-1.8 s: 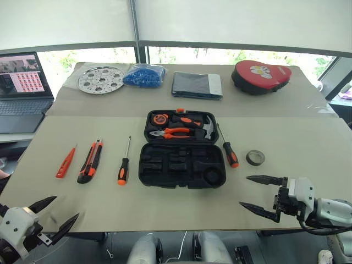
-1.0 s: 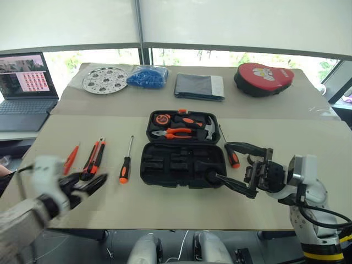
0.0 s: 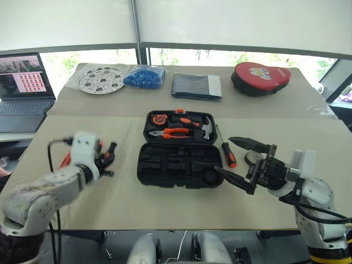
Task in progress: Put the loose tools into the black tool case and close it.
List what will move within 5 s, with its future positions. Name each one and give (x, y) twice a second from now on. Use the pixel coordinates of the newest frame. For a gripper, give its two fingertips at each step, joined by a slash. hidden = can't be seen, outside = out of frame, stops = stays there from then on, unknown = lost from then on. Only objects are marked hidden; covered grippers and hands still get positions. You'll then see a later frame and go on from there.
black and orange screwdriver: (112, 147) (159, 149) (178, 150) (180, 149) (180, 150) (179, 150) stops
black and orange screwdriver: (229, 149) (229, 149) (229, 149) (229, 149) (229, 149) (229, 149) (229, 149) (230, 148) (236, 123) (214, 137) (188, 159)
left gripper: (106, 155)/(114, 155) (145, 149)/(147, 154) (161, 146)/(161, 153) (172, 147)/(172, 151) (180, 149)/(179, 151) (177, 147)/(177, 150) (119, 145)/(129, 169) (136, 147)/(142, 175) (133, 142)/(142, 169) (126, 146)/(136, 173) (122, 152)/(133, 179)
right gripper: (228, 138)/(214, 167) (237, 147)/(223, 173) (241, 156)/(228, 181) (244, 161)/(231, 186) (246, 161)/(232, 185) (256, 162)/(239, 182) (281, 166)/(259, 175) (238, 156)/(227, 158) (245, 131)/(235, 135) (226, 139)/(221, 145) (202, 155)/(202, 162)

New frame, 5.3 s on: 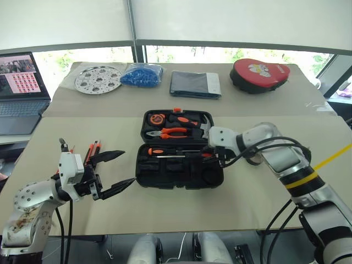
orange voltage tester pen: (67, 162) (67, 162) (67, 162) (67, 162) (67, 162) (63, 164) (62, 160) (101, 154) (159, 159) (164, 162) (163, 162)
left gripper: (125, 152)/(136, 178) (128, 151)/(139, 177) (130, 151)/(141, 176) (109, 161)/(124, 180) (15, 201)/(45, 202) (36, 185)/(58, 184) (60, 160)/(72, 160) (97, 152)/(102, 156) (156, 155)/(156, 163) (161, 160)/(161, 166) (161, 156)/(161, 161)
right gripper: (201, 152)/(201, 160) (194, 151)/(195, 157) (186, 152)/(186, 155) (188, 151)/(187, 158) (221, 144)/(213, 167) (216, 138)/(210, 168) (212, 132)/(205, 166) (223, 140)/(216, 172) (231, 158)/(226, 187) (231, 163)/(226, 192) (230, 165)/(225, 194)

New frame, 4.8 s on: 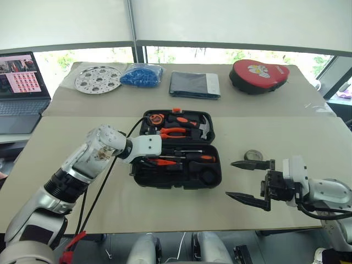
orange and black utility knife: hidden hidden hidden (91, 162) (94, 161) (97, 160) (92, 163) (127, 169) (161, 175) (172, 177) (175, 178)
left gripper: (157, 160)/(157, 166) (168, 151)/(168, 155) (164, 154)/(163, 158) (159, 158)/(159, 161) (101, 171)/(115, 172) (50, 172)/(77, 173) (90, 162)/(103, 162) (122, 167)/(130, 171) (154, 172)/(156, 181) (165, 173)/(166, 183) (181, 155)/(180, 158)
right gripper: (230, 164)/(225, 193) (229, 167)/(225, 196) (229, 164)/(224, 192) (228, 161)/(222, 188) (228, 152)/(221, 181) (227, 140)/(219, 171) (222, 142)/(215, 174) (231, 156)/(225, 187) (240, 169)/(235, 201) (240, 175)/(235, 206) (238, 176)/(233, 206)

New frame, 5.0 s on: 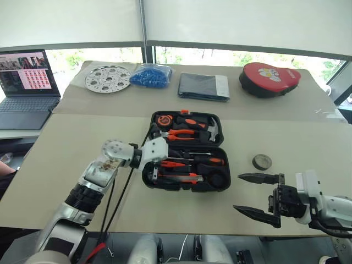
roll of black tape: (257, 160) (257, 160) (257, 160) (257, 160) (257, 160) (258, 160) (256, 160) (228, 173) (218, 179) stops
left gripper: (181, 155)/(180, 158) (175, 168)/(174, 170) (167, 153)/(169, 163) (159, 138)/(163, 156) (137, 153)/(144, 180) (147, 160)/(148, 190) (151, 161)/(152, 193) (149, 169)/(148, 202) (146, 165)/(147, 195) (130, 146)/(138, 160) (145, 146)/(147, 150)
right gripper: (238, 176)/(233, 206) (238, 174)/(232, 202) (264, 172)/(250, 194) (289, 169)/(268, 185) (298, 177)/(277, 192) (267, 152)/(257, 167) (252, 161)/(246, 167) (223, 175)/(218, 183) (217, 175)/(217, 190) (222, 152)/(220, 168) (219, 146)/(218, 151)

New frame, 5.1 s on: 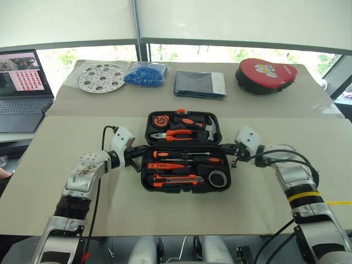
black tool case: (184, 152) (195, 160) (194, 166) (194, 166) (194, 166) (196, 164) (197, 165) (205, 174) (204, 194) (202, 193) (200, 182)
black and orange screwdriver: (179, 153) (187, 162) (186, 167) (186, 167) (186, 167) (186, 167) (187, 167) (187, 168) hidden hidden hidden
black and orange screwdriver: (195, 160) (205, 169) (205, 174) (205, 174) (205, 174) (205, 174) (205, 174) (205, 174) hidden hidden hidden
orange voltage tester pen: (166, 164) (175, 174) (174, 180) (174, 180) (174, 180) (174, 180) (175, 179) (177, 175) hidden hidden hidden
orange and black utility knife: (174, 180) (184, 190) (184, 196) (184, 196) (184, 196) (184, 196) (184, 192) (186, 183) hidden hidden hidden
roll of black tape: (217, 179) (228, 188) (229, 194) (229, 194) (229, 194) (229, 194) (229, 194) hidden hidden hidden hidden
left gripper: (150, 147)/(150, 150) (155, 153)/(155, 157) (148, 157)/(152, 160) (156, 150)/(158, 153) (162, 145)/(162, 148) (161, 143)/(161, 147) (152, 150)/(154, 155) (139, 168)/(142, 179) (131, 168)/(135, 178) (161, 158)/(161, 160) (167, 158)/(167, 160)
right gripper: (218, 146)/(218, 148) (229, 153)/(228, 156) (236, 155)/(233, 160) (229, 150)/(227, 155) (223, 146)/(223, 150) (224, 143)/(224, 146) (234, 147)/(232, 152) (254, 162)/(246, 171) (270, 166)/(266, 172) (241, 236)/(241, 238) (231, 214)/(231, 216)

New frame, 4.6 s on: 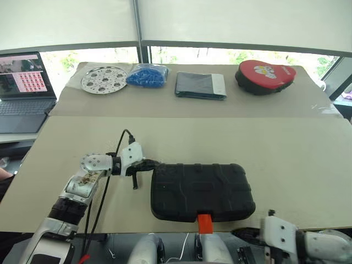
black tool case: (202, 193) (200, 180) (197, 166) (195, 158) stops
left gripper: (162, 163)/(162, 165) (169, 156)/(169, 158) (176, 150)/(176, 152) (188, 148)/(188, 150) (194, 150)/(194, 152) (200, 152)/(200, 154) stops
right gripper: (231, 231)/(231, 233) (231, 209)/(231, 212) (231, 188)/(231, 190) (229, 174)/(229, 176) (227, 176)/(227, 178) (224, 178)/(224, 180) (223, 176)/(223, 179) (220, 176)/(220, 178) (217, 176)/(217, 178) (217, 172)/(217, 174) (217, 167)/(217, 169)

